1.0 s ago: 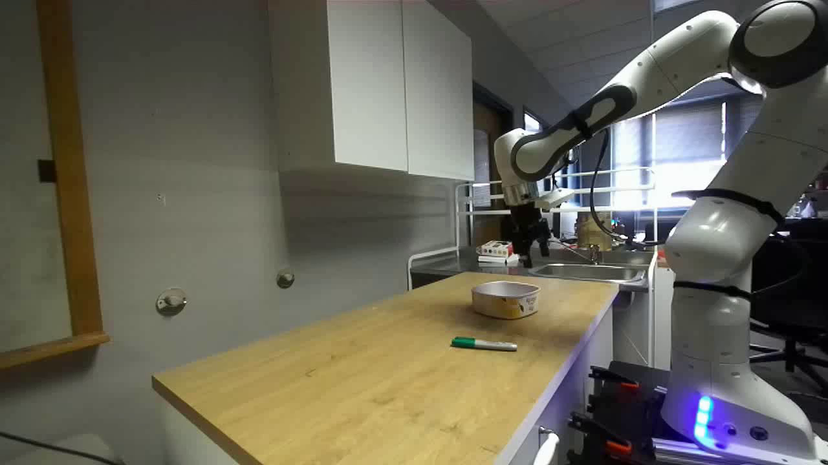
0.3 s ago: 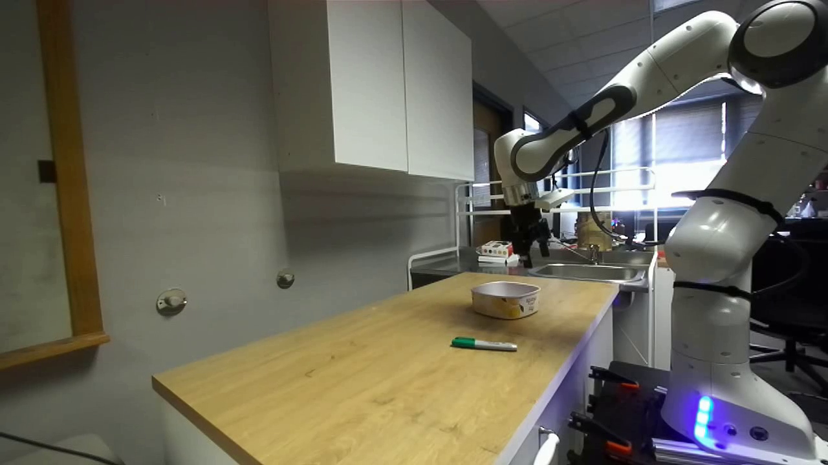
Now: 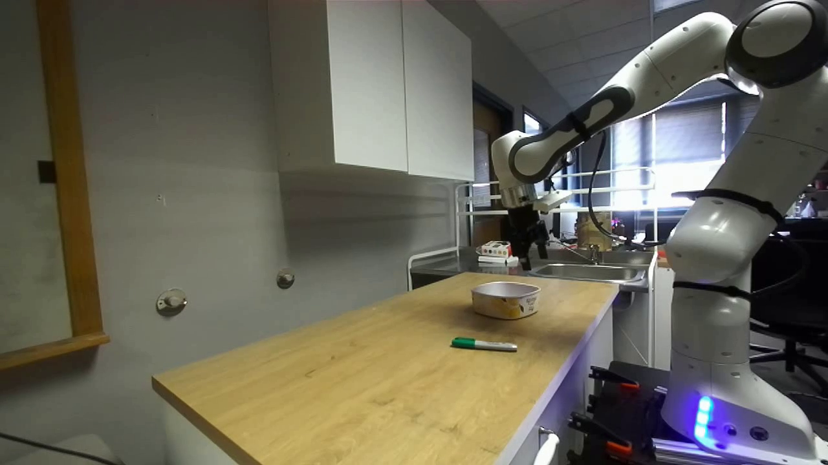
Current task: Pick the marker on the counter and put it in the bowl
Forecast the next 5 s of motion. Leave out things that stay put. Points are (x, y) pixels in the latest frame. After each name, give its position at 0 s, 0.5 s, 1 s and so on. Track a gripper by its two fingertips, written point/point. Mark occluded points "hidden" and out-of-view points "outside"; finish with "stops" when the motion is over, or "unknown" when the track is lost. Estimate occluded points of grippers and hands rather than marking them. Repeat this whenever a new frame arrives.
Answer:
green-capped marker: (484, 344) (484, 344) (484, 344) (484, 344) (484, 344) (484, 344) (479, 339) (473, 332) (471, 332) (465, 331) (459, 331)
gripper: (544, 258)/(528, 269) (531, 274)/(519, 289) (522, 300)/(516, 322) (512, 316)/(510, 340) (500, 326)/(499, 347) (503, 335)/(503, 350) (504, 337)/(503, 344) (503, 339)/(503, 340) (501, 338)/(501, 339) (489, 307)/(488, 308) (495, 284)/(494, 285)

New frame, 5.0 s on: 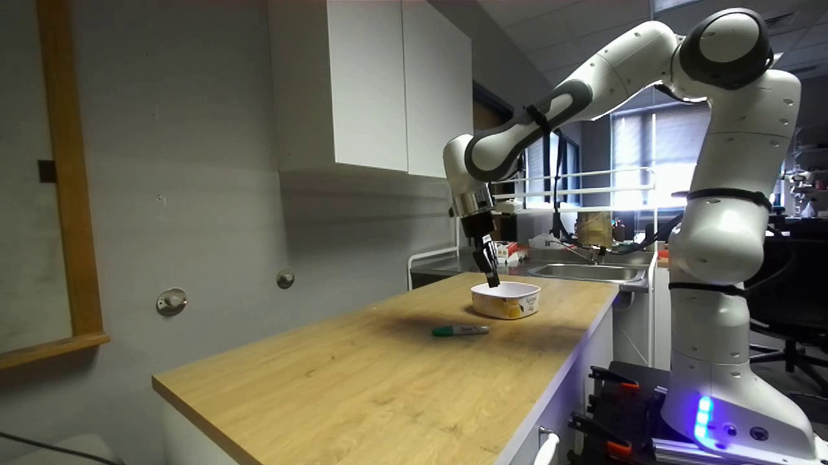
green-capped marker: (459, 331) (459, 331) (459, 331) (459, 331) (459, 331) (459, 329) (458, 326) (457, 323) (456, 305) (471, 273) hidden
gripper: (495, 284)/(494, 285) (502, 296)/(498, 304) (487, 305)/(485, 318) (467, 308)/(468, 323) (458, 314)/(461, 328) (455, 319)/(459, 332) (462, 327)/(464, 334) (464, 330)/(465, 332) (462, 316)/(462, 317) (472, 282)/(472, 283) (500, 273)/(500, 274)

